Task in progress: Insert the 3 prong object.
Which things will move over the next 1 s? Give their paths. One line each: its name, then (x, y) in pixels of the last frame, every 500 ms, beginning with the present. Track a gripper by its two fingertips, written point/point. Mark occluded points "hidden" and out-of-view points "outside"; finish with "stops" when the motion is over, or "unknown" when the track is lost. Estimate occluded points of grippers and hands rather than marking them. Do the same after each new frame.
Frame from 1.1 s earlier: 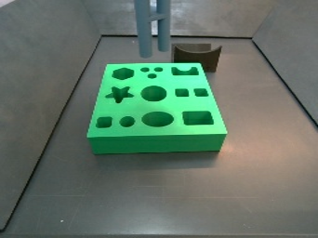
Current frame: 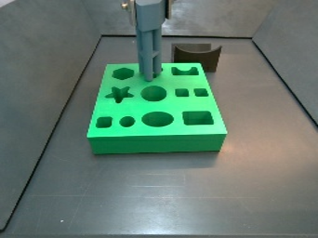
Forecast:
blue three-prong peg: (150, 35) (151, 34) (155, 40)
robot gripper: (134, 25)/(168, 18) (136, 24)/(168, 16) (142, 36)/(172, 29)

